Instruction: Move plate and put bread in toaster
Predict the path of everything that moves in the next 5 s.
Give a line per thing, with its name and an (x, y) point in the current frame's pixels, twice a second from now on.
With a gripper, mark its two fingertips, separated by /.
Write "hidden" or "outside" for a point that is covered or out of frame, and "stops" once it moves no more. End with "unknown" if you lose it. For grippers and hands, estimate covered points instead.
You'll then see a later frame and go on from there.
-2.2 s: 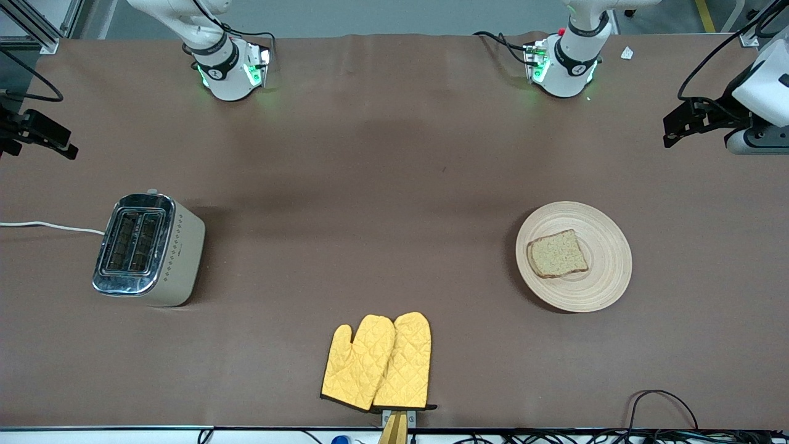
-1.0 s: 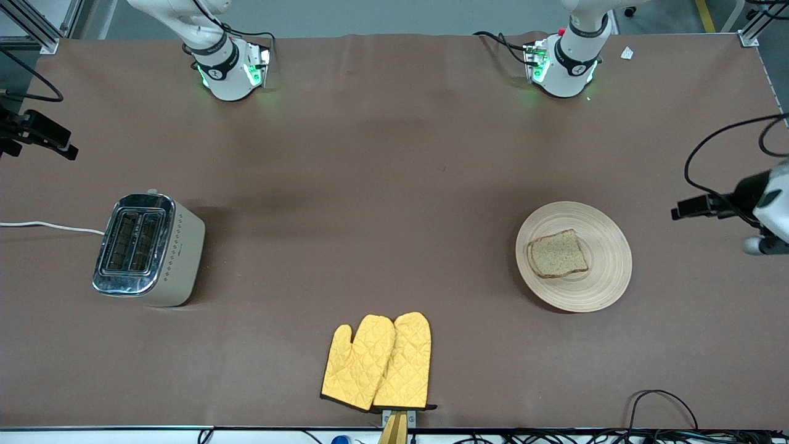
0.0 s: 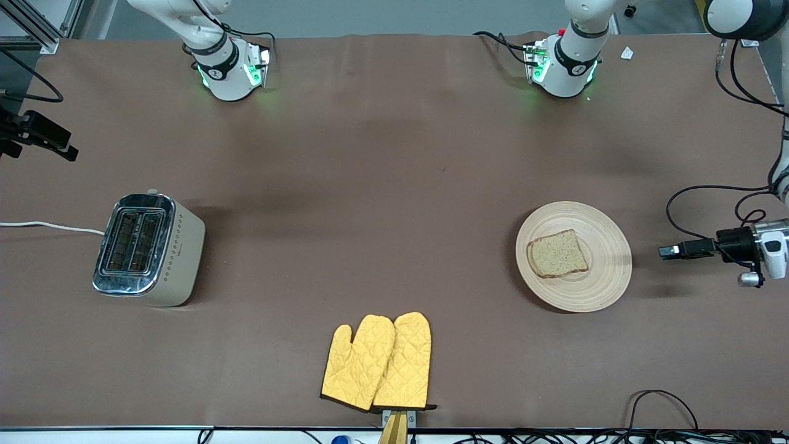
round wooden plate: (573, 257) (573, 257) (573, 257) (573, 257) (574, 257) (549, 254) (511, 250) (473, 245) (409, 240) (362, 231) (351, 228)
slice of bread: (557, 254) (557, 254) (557, 254) (557, 254) (557, 254) (531, 251) (493, 247) (455, 243) (394, 238) (348, 231) (339, 228)
robot's left gripper: (661, 253)/(663, 256) (645, 256)/(645, 258) (639, 256)/(639, 258) (630, 256)/(630, 258) (623, 256)/(622, 257) (618, 258)/(618, 258) (602, 267)/(602, 268) (531, 257)/(532, 258) (460, 252)/(461, 254) (397, 237)/(399, 239) (397, 236)/(399, 237)
robot's right gripper: (22, 153)/(74, 157) (23, 154)/(75, 157) (24, 154)/(75, 157) (24, 154)/(75, 157) (24, 154)/(76, 157) (24, 155)/(75, 158) (23, 155)/(75, 158) (44, 165)/(93, 167) (122, 201)/(164, 204) (175, 229)/(212, 234) (216, 238)/(249, 243)

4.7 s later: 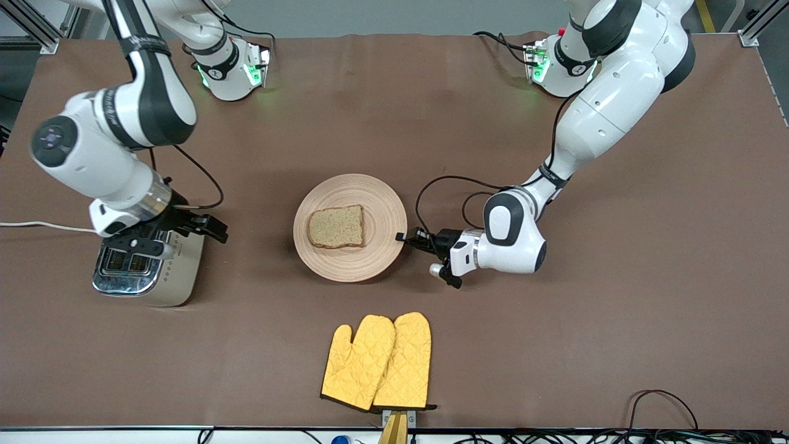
slice of bread: (337, 227) (340, 228) (340, 228) (340, 228) (340, 228) (340, 228) (340, 228) (340, 228) (278, 226) (202, 234) (125, 242)
robot's left gripper: (395, 236)/(397, 238) (396, 236)/(400, 239) (407, 251)/(422, 256) (461, 284)/(484, 281) (509, 264)/(545, 259) (579, 222)/(626, 215) (643, 173)/(699, 168) (664, 150)/(721, 146) (679, 135)/(736, 131) (686, 130)/(743, 126) (689, 130)/(746, 125)
robot's right gripper: (188, 233)/(222, 239) (232, 238)/(264, 243) (279, 224)/(311, 227) (296, 226)/(318, 228) (306, 225)/(322, 225) (309, 227)/(324, 228) (317, 228)/(321, 228) (316, 225)/(320, 225) (247, 217)/(252, 217) (159, 198)/(164, 199) (105, 214)/(110, 217)

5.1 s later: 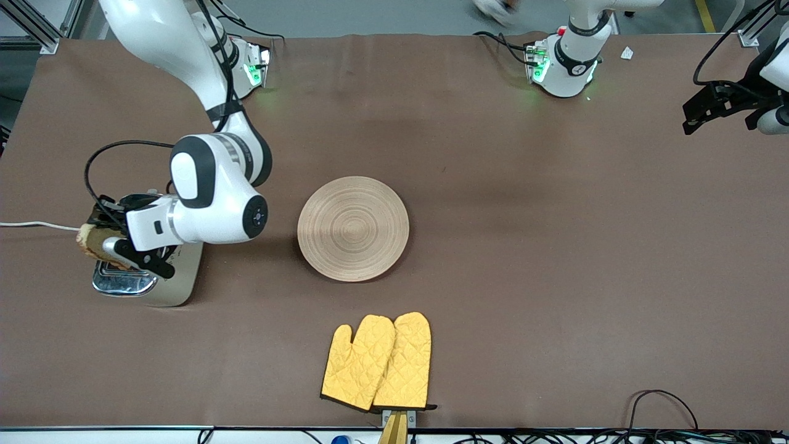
slice of bread: (102, 244) (102, 246) (128, 241) (133, 241) (134, 243) stops
robot's left gripper: (688, 130)/(745, 125) (684, 131)/(741, 127) (680, 130)/(738, 128) (674, 128)/(730, 127) (674, 128)/(730, 127) (675, 128)/(731, 127) (675, 128)/(731, 127) (676, 128)/(732, 127) (677, 126)/(734, 125) (677, 125)/(734, 124) (668, 128)/(725, 128)
robot's right gripper: (89, 219)/(94, 221) (93, 221)/(97, 223) (118, 216)/(122, 218) (120, 219)/(124, 221) (126, 235)/(130, 237) (120, 233)/(152, 249) (158, 212)/(200, 235) (129, 204)/(172, 225) (62, 193)/(112, 201) (2, 159)/(56, 161) (11, 143)/(66, 146)

